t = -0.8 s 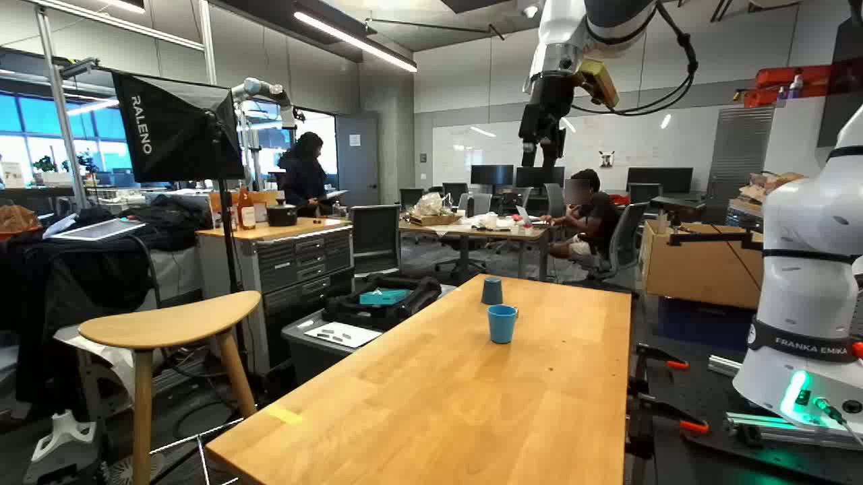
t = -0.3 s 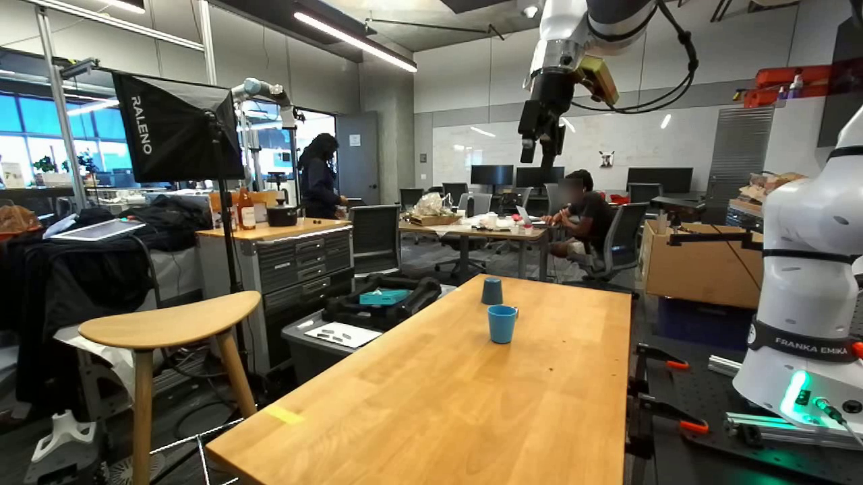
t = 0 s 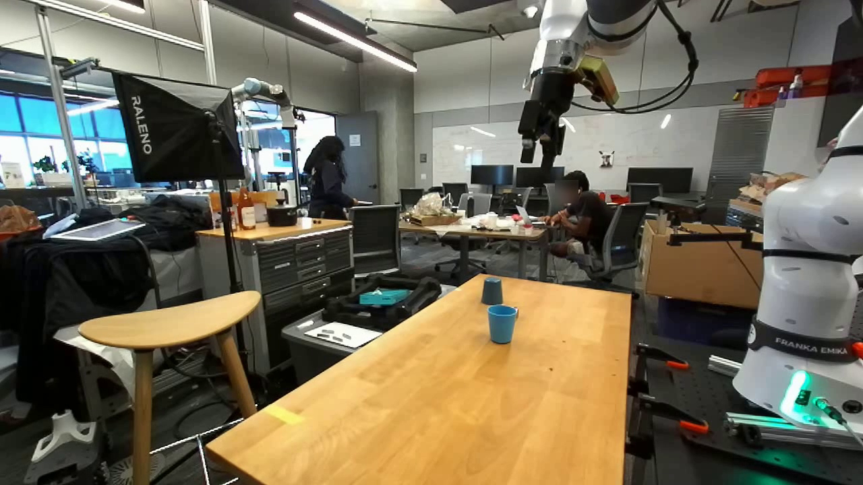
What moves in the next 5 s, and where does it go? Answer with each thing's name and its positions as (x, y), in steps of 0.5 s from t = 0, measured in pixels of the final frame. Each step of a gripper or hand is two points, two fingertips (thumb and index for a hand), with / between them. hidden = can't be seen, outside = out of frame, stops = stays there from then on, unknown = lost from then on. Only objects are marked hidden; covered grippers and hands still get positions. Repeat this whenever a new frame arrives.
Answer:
human hand: outside (728, 252)/(717, 259) (721, 284)/(711, 291) (723, 241)/(711, 247) (723, 243)/(713, 249) (731, 240)/(722, 246) (739, 234)/(731, 241) (745, 203)/(737, 210) (749, 186)/(740, 193) (741, 188)/(731, 196) (729, 196)/(718, 205)
gripper: (545, 174)/(528, 165) (519, 208)/(495, 207) (520, 258)/(493, 262) (524, 285)/(497, 290) (540, 314)/(513, 323) (527, 314)/(500, 318) (520, 318)/(506, 320) (520, 322)/(512, 323) (518, 315)/(510, 317) (519, 299)/(511, 301) (516, 307)/(508, 308)

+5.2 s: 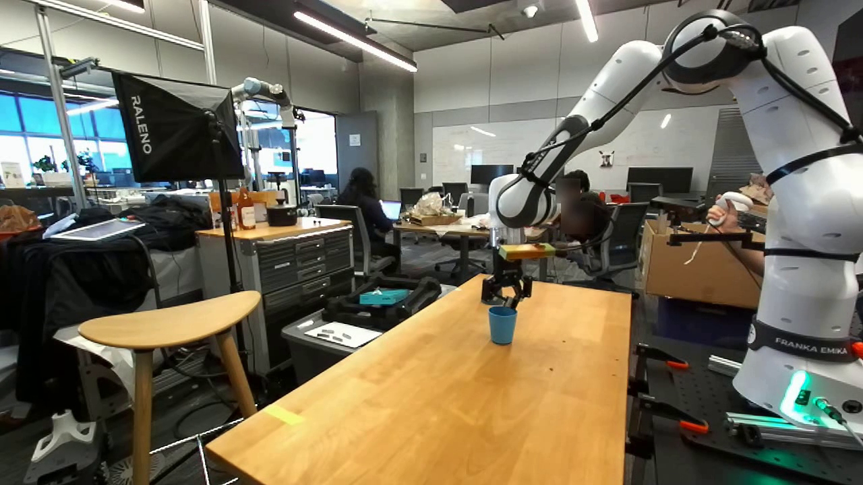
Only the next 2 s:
human hand: (724, 199)/(713, 209) (729, 193)/(716, 204) (740, 174)/(725, 185) (740, 148)/(731, 168) (734, 140)/(731, 158)
gripper: (514, 312)/(506, 313) (511, 316)/(495, 319) (498, 314)/(497, 314) (511, 287)/(500, 290) (520, 248)/(501, 258)

